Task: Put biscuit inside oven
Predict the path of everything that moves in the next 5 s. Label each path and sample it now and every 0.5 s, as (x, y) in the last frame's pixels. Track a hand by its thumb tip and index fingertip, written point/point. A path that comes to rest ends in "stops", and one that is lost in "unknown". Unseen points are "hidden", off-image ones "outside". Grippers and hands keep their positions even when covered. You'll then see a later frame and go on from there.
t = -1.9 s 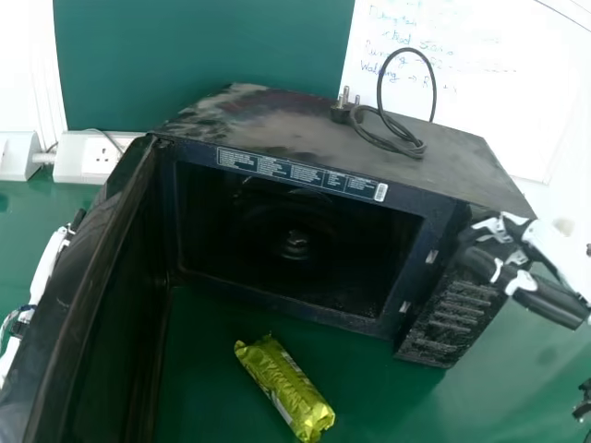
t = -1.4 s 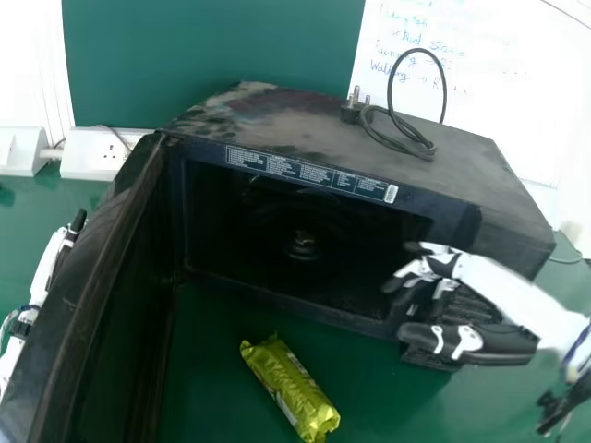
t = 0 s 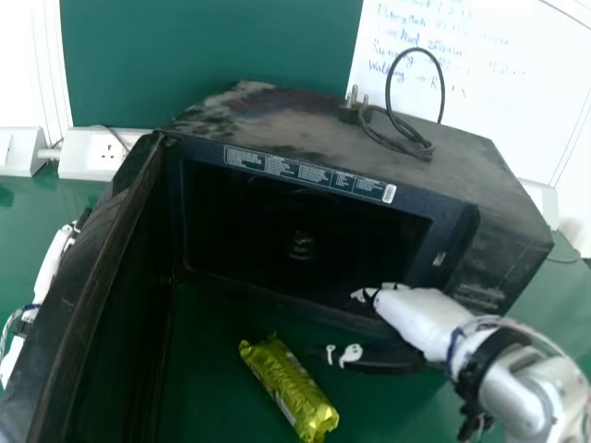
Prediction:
yellow-green biscuit packet: (290, 389) (290, 389) (290, 389) (290, 389) (290, 389) (289, 391) (282, 395) (272, 401) (272, 399) (289, 371) (307, 344)
right robot hand: (310, 352)/(347, 304) (287, 363)/(328, 325) (271, 373)/(314, 343) (267, 379)/(311, 353) (267, 385)/(311, 359) (269, 396)/(310, 364) (259, 406)/(298, 371) (240, 414)/(279, 377) (249, 395)/(280, 374) (267, 364)/(299, 344) (285, 333)/(318, 314)

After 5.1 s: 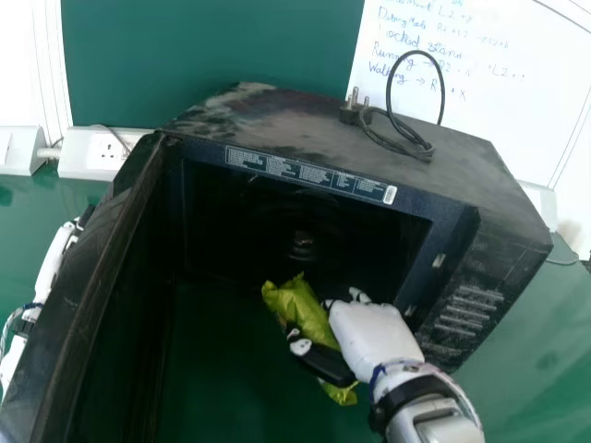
yellow-green biscuit packet: (310, 339) (310, 307) (298, 282) (296, 258) (292, 237) (295, 229) (298, 226) (286, 236) (276, 243) stops
right robot hand: (288, 327)/(322, 308) (289, 294)/(324, 277) (280, 271)/(313, 251) (278, 248)/(309, 230) (273, 230)/(303, 210) (278, 224)/(305, 203) (281, 220)/(308, 200) (279, 225)/(310, 200) (269, 250)/(305, 218) (268, 294)/(301, 249) (319, 318)/(336, 256)

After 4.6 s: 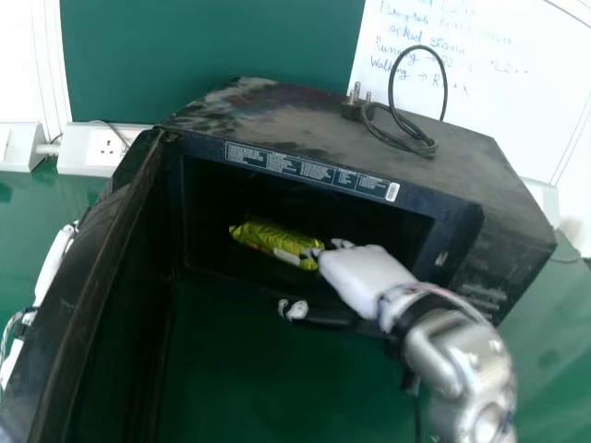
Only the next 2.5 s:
black microwave oven door: (96, 314) (96, 314) (102, 315) (139, 316) (207, 289) (276, 262)
left robot hand: (95, 248)/(94, 209) (95, 249)/(94, 210) (98, 242)/(99, 209) (108, 226)/(120, 216) (129, 246)/(141, 235) (151, 266)/(161, 254)
right robot hand: (269, 304)/(301, 256) (331, 321)/(344, 256) (443, 269)/(434, 225) (565, 233)/(540, 191) outside outside

